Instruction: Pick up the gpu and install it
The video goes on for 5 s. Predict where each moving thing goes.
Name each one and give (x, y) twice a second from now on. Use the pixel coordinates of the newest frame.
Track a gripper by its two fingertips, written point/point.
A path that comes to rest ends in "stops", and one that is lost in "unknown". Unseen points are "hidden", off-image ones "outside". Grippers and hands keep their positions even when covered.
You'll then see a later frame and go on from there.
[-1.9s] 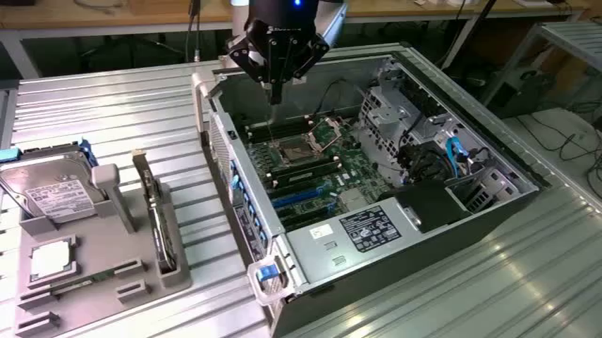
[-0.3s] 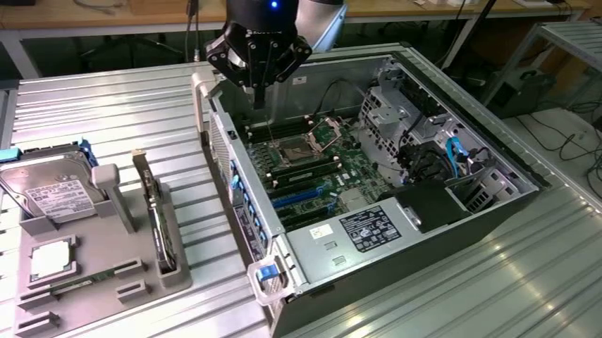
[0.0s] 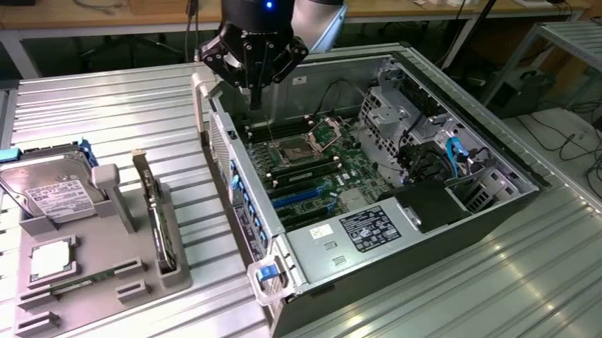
gripper: (255, 105)/(255, 105) (251, 106)/(251, 106) (248, 109)/(247, 109) (245, 113)/(245, 113) (241, 118)/(240, 118) (236, 120)/(235, 121) (232, 122)/(232, 122) (225, 125)/(224, 125) (218, 129)/(218, 129) (211, 133)/(211, 133) (205, 137)/(205, 137)

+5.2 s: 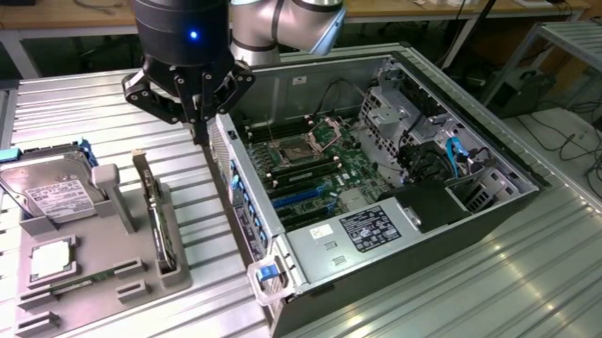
gripper: (202, 138)/(202, 138) (194, 142)/(193, 142) (185, 146)/(184, 146) (173, 149)/(172, 150) (158, 154)/(158, 154) (144, 158)/(143, 159) (129, 163)/(129, 163) (125, 164)/(124, 165) (125, 164)/(124, 165) (125, 164)/(124, 165) (132, 163)/(117, 167)

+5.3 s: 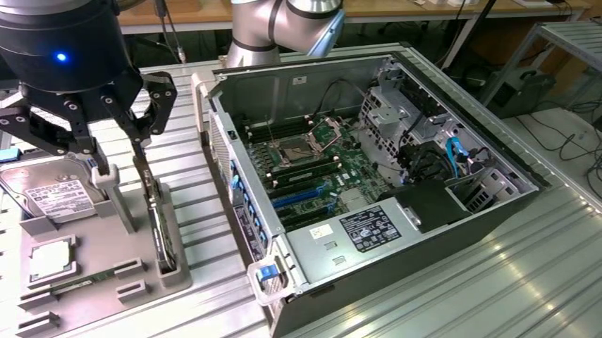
gripper: (138, 161)/(110, 168) (148, 157)/(98, 170) (153, 162)/(97, 176) (155, 167)/(100, 180) (155, 168)/(102, 181) (156, 171)/(104, 184) (158, 175)/(106, 188) (159, 178)/(108, 192) (160, 180)/(110, 193) (161, 185)/(113, 199) (162, 190)/(115, 203)

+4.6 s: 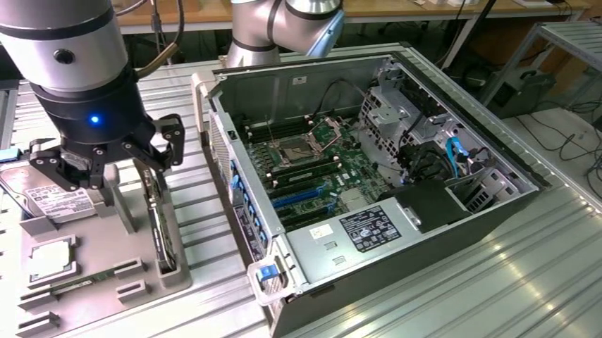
gripper: (161, 186)/(113, 199) (163, 190)/(115, 203) (163, 193)/(117, 206) (164, 195)/(118, 208) (165, 199)/(120, 212) (167, 203)/(122, 216) (168, 207)/(124, 220) (169, 210)/(126, 223) (170, 210)/(127, 223) (173, 213)/(130, 225) (174, 217)/(132, 228)

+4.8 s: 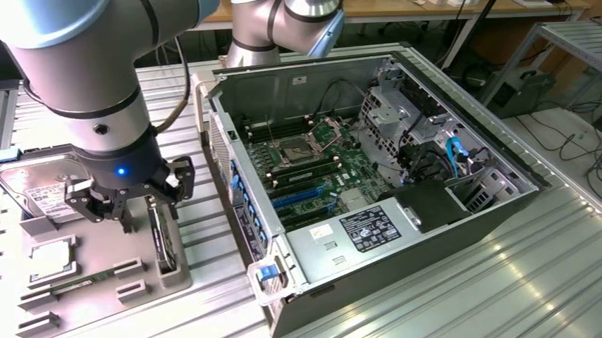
gripper: (173, 215)/(131, 227) (174, 219)/(133, 230) (175, 222)/(134, 233) (177, 224)/(137, 235) (178, 225)/(139, 236) (179, 227)/(140, 238) stops

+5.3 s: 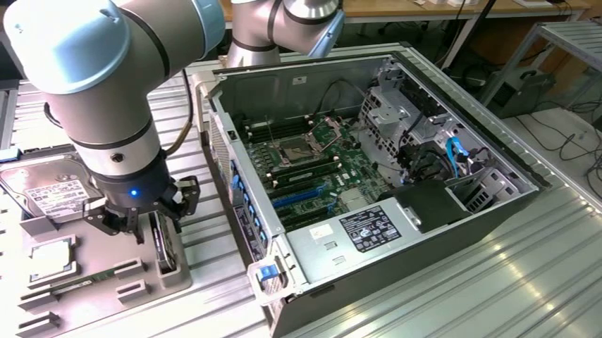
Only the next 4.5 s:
gripper: (177, 229)/(143, 239) (177, 229)/(143, 239) (174, 230)/(147, 238) (175, 230)/(148, 238) (173, 231)/(152, 237) (174, 231)/(153, 237) stops

